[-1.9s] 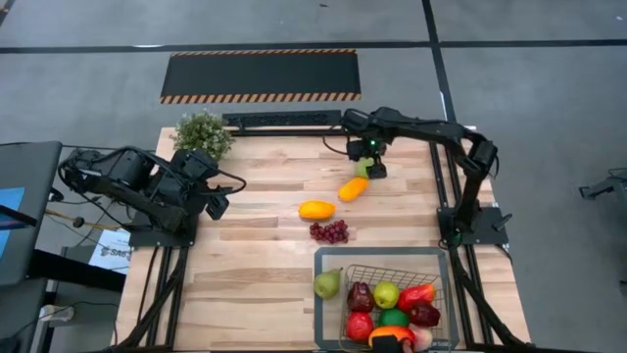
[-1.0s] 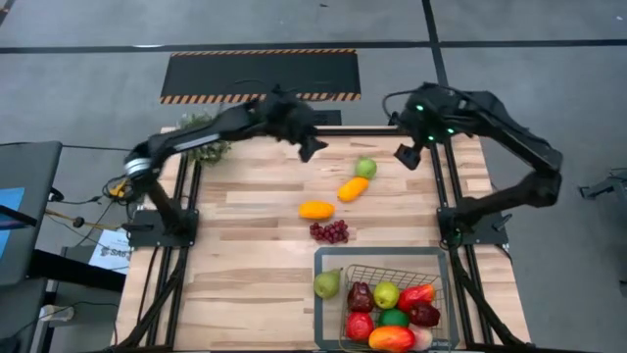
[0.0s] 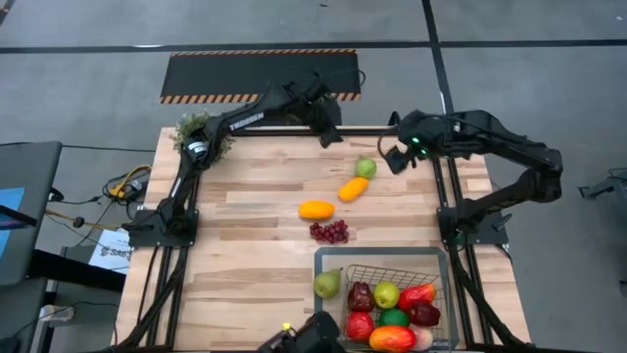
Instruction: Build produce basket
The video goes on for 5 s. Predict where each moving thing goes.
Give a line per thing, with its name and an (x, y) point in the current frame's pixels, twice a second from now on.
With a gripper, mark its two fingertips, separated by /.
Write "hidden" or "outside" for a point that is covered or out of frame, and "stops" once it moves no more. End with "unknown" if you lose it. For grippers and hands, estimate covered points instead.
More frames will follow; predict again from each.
robot's left gripper: (337, 131)/(341, 139) (318, 115)/(321, 118) (313, 107)/(317, 112) (312, 109)/(317, 114) (311, 111)/(315, 115) (309, 111)/(314, 115) (306, 115)/(311, 120) (323, 98)/(327, 105) (350, 117)/(350, 117) (317, 95)/(317, 95) (305, 94)/(305, 94)
robot's right gripper: (387, 154)/(409, 139) (363, 159)/(385, 154) (360, 171)/(382, 168) (358, 161)/(381, 160) (371, 149)/(391, 141) (363, 153)/(382, 144) (359, 147)/(378, 140) (387, 126)/(408, 120) (397, 153)/(416, 153) (381, 146)/(382, 146) (381, 159)/(382, 159)

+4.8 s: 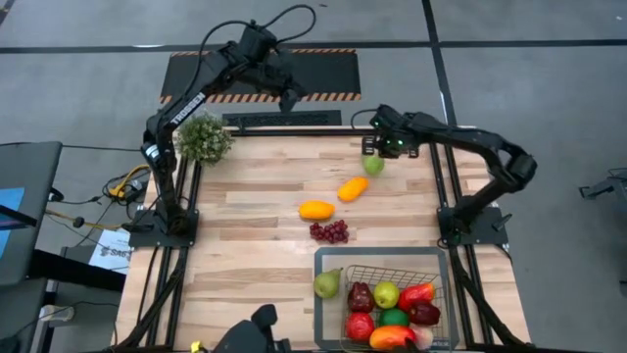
robot's left gripper: (307, 93)/(307, 93) (303, 99)/(303, 99) (300, 102)/(300, 102) (299, 99)/(299, 99) (298, 99)/(298, 99) (295, 97)/(295, 97) (293, 102)/(293, 102) (293, 102)/(293, 102) (293, 102)/(293, 102) (295, 105)/(295, 105) (330, 98)/(330, 98)
robot's right gripper: (379, 155)/(380, 155) (367, 160)/(367, 159) (353, 138)/(353, 138) (351, 126)/(351, 126) (370, 111)/(370, 111) (396, 140)/(396, 140) (389, 153)/(389, 153) (386, 142)/(386, 142) (388, 151)/(388, 151) (376, 152)/(376, 152) (387, 146)/(387, 146)

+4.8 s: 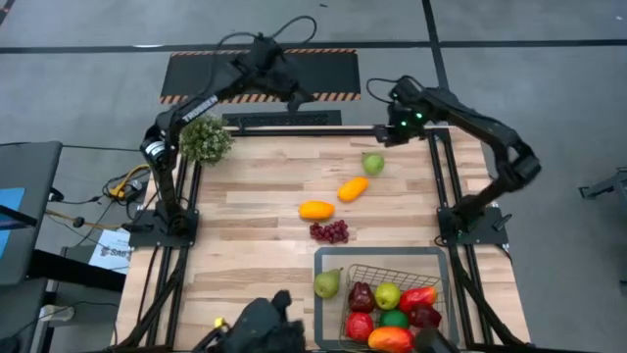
robot's left gripper: (315, 99)/(315, 99) (352, 125)/(352, 125) (350, 134)/(350, 134) (332, 99)/(332, 99) (307, 103)/(307, 103) (299, 106)/(299, 106) (292, 107)/(292, 107) (291, 105)/(291, 105) (291, 109)/(291, 109) (289, 111)/(289, 111) (289, 114)/(289, 114)
robot's right gripper: (383, 147)/(383, 147) (394, 144)/(394, 144) (398, 142)/(398, 142) (382, 149)/(382, 149) (384, 158)/(384, 158) (345, 135)/(345, 135) (341, 107)/(341, 107) (370, 127)/(370, 127) (410, 114)/(410, 114) (424, 130)/(424, 130) (416, 131)/(416, 131)

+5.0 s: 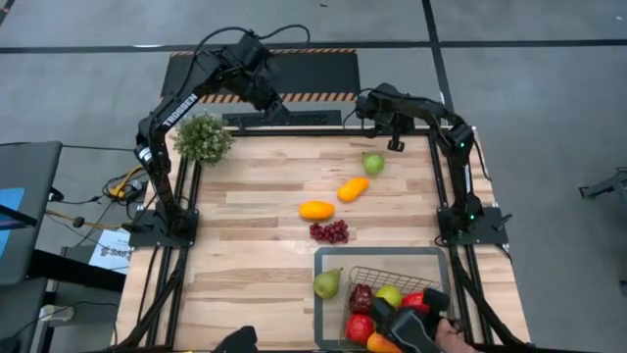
green pear: (373, 164) (373, 164) (373, 164) (373, 164) (373, 164) (373, 164) (373, 164) (373, 164) (373, 164) (368, 165) (344, 172)
robot's left gripper: (289, 114)/(289, 114) (289, 116)/(289, 116) (289, 116)/(289, 116) (295, 111)/(295, 111) (298, 122)/(298, 122) (302, 125)/(302, 125) (304, 123)/(304, 123) (305, 121)/(305, 121) (301, 126)/(301, 126) stops
robot's right gripper: (416, 131)/(416, 131) (374, 117)/(374, 117) (361, 136)/(361, 136) (362, 121)/(362, 121) (361, 125)/(361, 125) (363, 123)/(363, 123) (373, 135)/(373, 135) (375, 129)/(375, 129) (376, 138)/(376, 138) (383, 154)/(383, 154) (354, 179)/(354, 179)

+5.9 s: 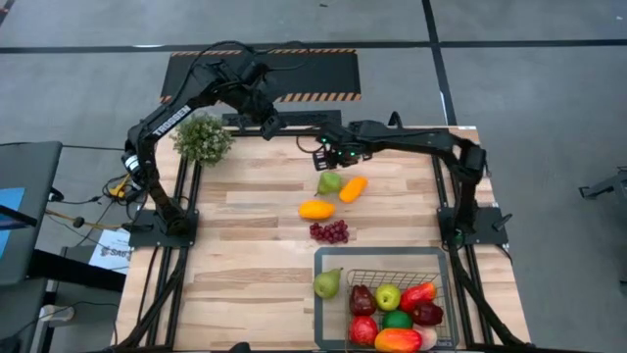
green pear: (329, 182) (330, 187) (330, 192) (332, 195) (333, 197) (335, 203) (337, 207) (340, 207) (345, 212) (345, 212) hidden
robot's right gripper: (329, 164)/(339, 162) (315, 175)/(335, 170) (317, 187)/(337, 182) (325, 191)/(339, 187) (323, 188)/(334, 180) (328, 194)/(346, 183) (326, 201)/(344, 190) (330, 207)/(346, 193) (335, 213)/(353, 201) (337, 212)/(351, 203) (350, 239)/(364, 226)

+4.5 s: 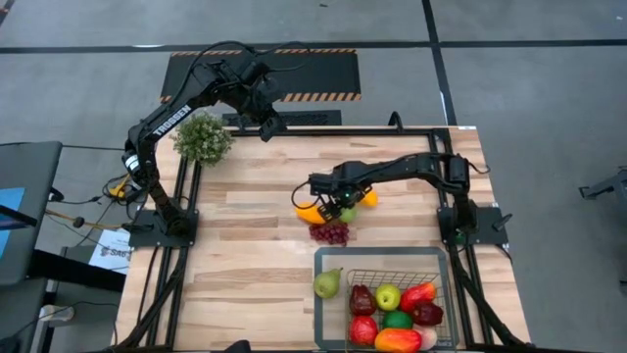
green pear: (345, 212) hidden hidden hidden hidden (398, 312) stops
robot's left gripper: (282, 122)/(285, 128) (282, 123)/(285, 129) (282, 122)/(285, 128) (285, 120)/(287, 126) (285, 119)/(288, 126) (278, 125)/(281, 132) (260, 129)/(262, 139) (238, 138)/(241, 147) (234, 147)/(238, 155) (253, 204)/(256, 217) (279, 253)/(282, 268)
robot's right gripper: (337, 212)/(351, 203) (350, 239)/(364, 226) (379, 306)/(392, 289) (389, 314)/(403, 294) (393, 318)/(406, 292) (369, 276)/(380, 250) (327, 253)/(330, 227) (325, 269)/(319, 244) (330, 284)/(318, 259) (352, 271)/(345, 243) (373, 265)/(371, 233)

